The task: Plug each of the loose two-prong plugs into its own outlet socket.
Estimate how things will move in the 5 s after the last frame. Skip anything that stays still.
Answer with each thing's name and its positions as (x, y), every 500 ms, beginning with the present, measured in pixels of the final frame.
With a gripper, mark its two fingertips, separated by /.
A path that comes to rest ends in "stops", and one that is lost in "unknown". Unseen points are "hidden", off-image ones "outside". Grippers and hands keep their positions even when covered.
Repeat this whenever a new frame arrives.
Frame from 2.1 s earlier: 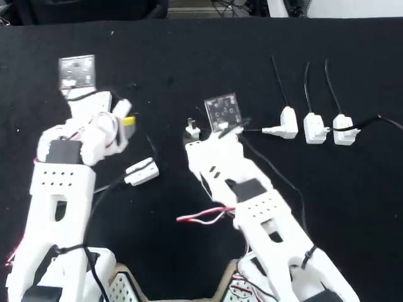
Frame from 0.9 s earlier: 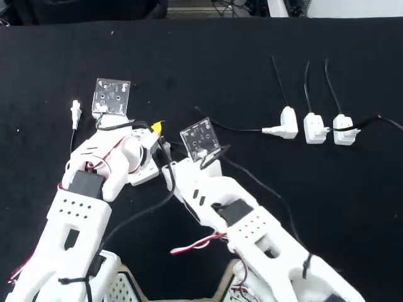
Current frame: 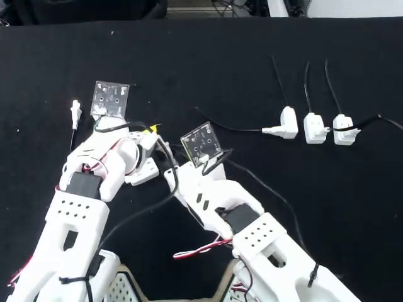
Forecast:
white two-prong plug: (167, 150) (167, 146) (154, 158) (156, 157) (158, 156) (158, 157) (159, 159) (159, 160) (159, 160) (162, 163) (162, 165)
left gripper: (156, 127)/(128, 131) (150, 144)/(128, 139) (153, 117)/(122, 121) (151, 124)/(120, 126) (149, 131)/(120, 131) (150, 132)/(121, 131) (151, 133)/(122, 131) (151, 134)/(123, 131) (150, 134)/(122, 131) (128, 129)/(98, 129) (96, 161)/(71, 159)
right gripper: (161, 153)/(174, 147) (159, 148)/(173, 142) (147, 163)/(161, 154) (150, 162)/(163, 153) (152, 161)/(165, 152) (152, 162)/(164, 153) (152, 163)/(164, 154) (153, 164)/(164, 155) (153, 164)/(164, 155) (157, 169)/(168, 160) (158, 171)/(168, 162)

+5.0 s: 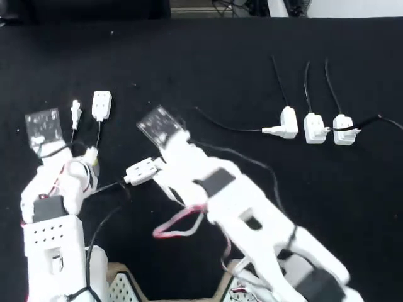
white two-prong plug: (162, 165) (149, 159) hidden hidden hidden hidden hidden hidden hidden (180, 169) (178, 168)
white outlet socket: (142, 172) (142, 172) (142, 172) (149, 170) (157, 168) (160, 167) (165, 179) stops
left gripper: (96, 161)/(71, 159) (96, 174)/(73, 174) (100, 177)/(77, 176) (120, 174)/(97, 172) (139, 171)/(118, 168) (142, 150)/(119, 149) (167, 157)/(144, 154) (142, 154)/(119, 151) (125, 161)/(102, 160) (114, 172)/(90, 172) (111, 174)/(87, 174)
right gripper: (158, 171)/(168, 162) (146, 164)/(156, 156) (149, 165)/(158, 158) (179, 174)/(188, 167) (208, 182)/(219, 176) (236, 184)/(247, 179) (242, 185)/(253, 180) (235, 190)/(246, 185) (210, 183)/(221, 178) (180, 173)/(192, 167) (173, 171)/(185, 165)

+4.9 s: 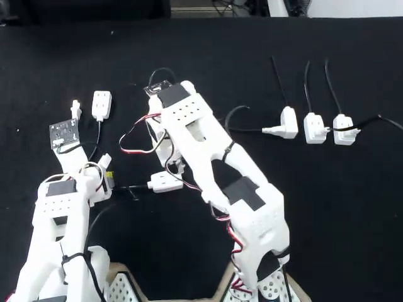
white two-prong plug: (179, 167) (176, 173) (175, 176) (176, 175) (179, 177) (185, 179) (191, 180) (208, 183) (218, 185) hidden hidden
right gripper: (173, 169)/(185, 164) (170, 176)/(182, 170) (169, 177)/(181, 172) (170, 177)/(182, 171) (173, 178)/(184, 172) (179, 180)/(190, 174) (185, 182)/(197, 176) (202, 183)/(213, 178) (212, 186)/(224, 181) (219, 199)/(230, 193) (225, 211)/(236, 205)

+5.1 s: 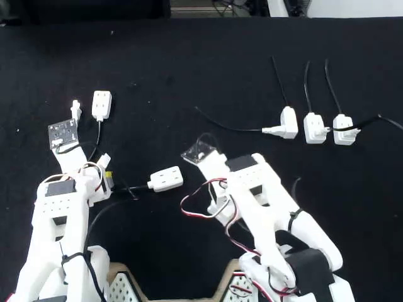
white two-prong plug: hidden (230, 217) (230, 217) (228, 211) (222, 196) (216, 182) (215, 178) (216, 179) (216, 178) (216, 180) (218, 185)
right gripper: (226, 213)/(237, 208) (224, 215)/(235, 209) (224, 216)/(235, 211) (222, 212)/(233, 206) (217, 200)/(228, 194) (212, 187)/(223, 181) (212, 184)/(223, 177) (212, 185)/(223, 178) (212, 184)/(223, 178) (212, 185)/(223, 179) (214, 189)/(225, 183)

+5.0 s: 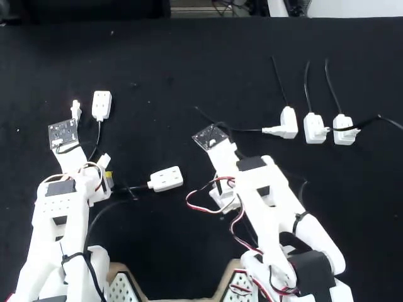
white two-prong plug: (219, 185) (218, 183) (219, 185) (220, 187) (218, 185) (197, 180) (150, 180) (134, 192) (137, 196) (140, 198) (140, 198)
left gripper: (110, 174)/(86, 174) (110, 174)/(86, 174) (110, 174)/(86, 174) (110, 174)/(86, 174) (110, 174)/(86, 174) (109, 172)/(84, 174) (104, 164)/(77, 172) (118, 164)/(91, 171) (126, 168)/(99, 171) stops
right gripper: (214, 189)/(225, 183) (214, 188)/(225, 182) (215, 190)/(226, 184) (215, 192)/(227, 186) (214, 189)/(225, 183) (193, 185)/(203, 177) (148, 186)/(156, 176) (132, 199)/(139, 187) (135, 202)/(141, 190) stops

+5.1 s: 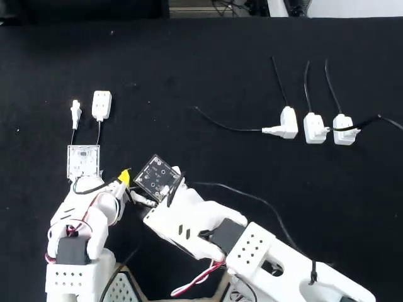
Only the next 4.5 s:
white two-prong plug: (140, 198) (141, 198) (142, 198) (145, 194) (157, 187) hidden hidden (202, 184) (202, 171) (198, 164)
left gripper: (128, 170)/(101, 172) (128, 170)/(102, 172) (127, 169)/(100, 172) (118, 169)/(91, 174) (108, 166)/(81, 174) stops
right gripper: (137, 204)/(143, 192) (137, 204)/(143, 192) (139, 204)/(145, 192) (143, 201)/(150, 189) (163, 192)/(171, 182) (192, 185)/(202, 178) (192, 184)/(202, 177) (196, 183)/(208, 178) (196, 171)/(208, 167) (193, 164)/(205, 160)

